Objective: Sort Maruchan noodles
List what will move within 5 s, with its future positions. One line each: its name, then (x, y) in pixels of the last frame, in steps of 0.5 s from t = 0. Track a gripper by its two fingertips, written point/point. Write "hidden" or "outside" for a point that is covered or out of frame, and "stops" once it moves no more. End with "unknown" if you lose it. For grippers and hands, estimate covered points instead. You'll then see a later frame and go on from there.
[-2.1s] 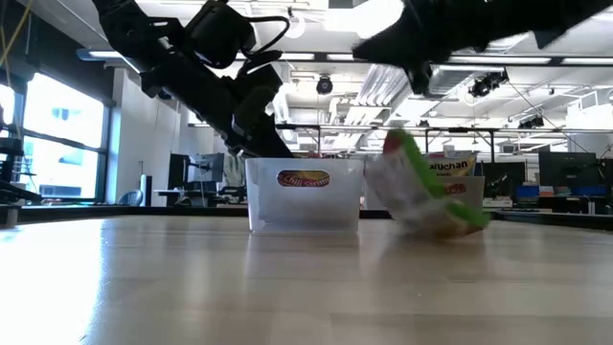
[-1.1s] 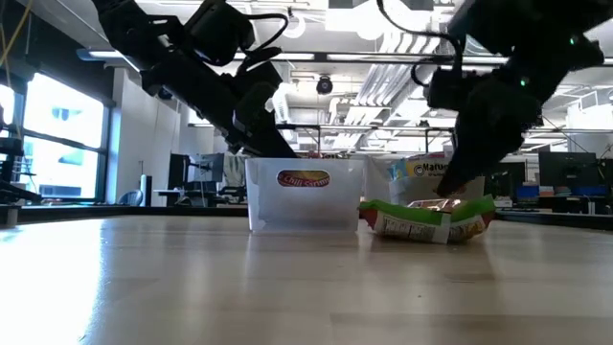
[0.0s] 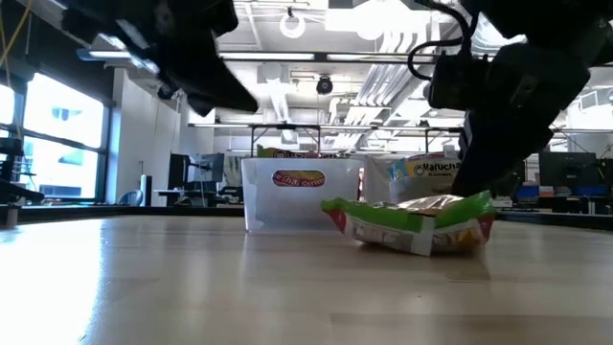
green and red Maruchan ramen packet: (410, 223) (385, 223) (387, 225) (391, 218) (381, 187) (349, 135) (347, 69) (340, 32) (335, 46) (322, 111) (311, 163)
robot's left gripper: (259, 107)/(259, 104) (290, 178)/(289, 171) (308, 208)/(310, 209) (309, 208)/(309, 209) (330, 125)/(330, 125) (338, 56)/(338, 56) (344, 11)/(344, 11) outside (247, 8)/(246, 4) (231, 68)/(231, 66) (230, 86)/(230, 85)
robot's right gripper: (451, 204)/(451, 204) (432, 214)/(432, 214) (428, 212)/(428, 212) (426, 203)/(425, 207) (409, 76)/(393, 107) (389, 50)/(365, 95) (389, 46)/(355, 99) (364, 30)/(351, 51) (348, 42)/(341, 57) (336, 118)/(334, 123) (327, 162)/(324, 165)

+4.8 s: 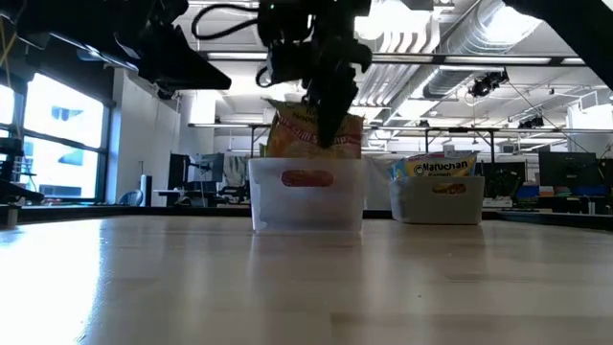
green and red Maruchan ramen packet: (314, 146) (307, 188) (307, 187) (307, 187) (300, 186) stops
robot's left gripper: (231, 84)/(231, 83) (227, 93)/(227, 93) (219, 109)/(219, 108) (216, 103)/(216, 103) (218, 100)/(218, 100) (220, 92)/(220, 91) (236, 29)/(235, 27) (225, 63)/(224, 62) (191, 62)/(190, 61) (169, 60)/(168, 59) (155, 71)/(154, 69)
robot's right gripper: (325, 144)/(322, 148) (323, 161)/(316, 167) (321, 114)/(319, 117) (315, 178)/(315, 178) (305, 172)/(305, 172) (314, 84)/(314, 84) (364, 51)/(364, 51) (445, 62)/(445, 62) (484, 50)/(484, 50) (489, 53)/(489, 53) (488, 56)/(488, 56)

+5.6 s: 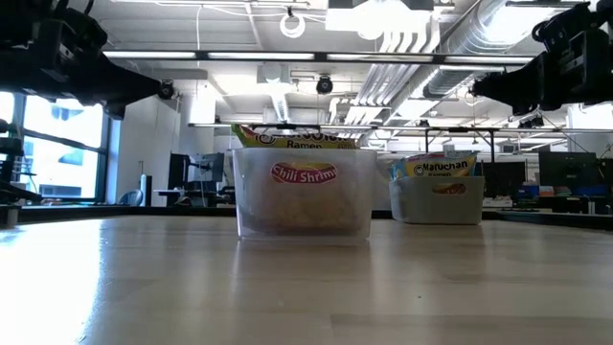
robot's left gripper: (162, 90)/(162, 89) (163, 95)/(163, 94) (169, 106)/(169, 105) stops

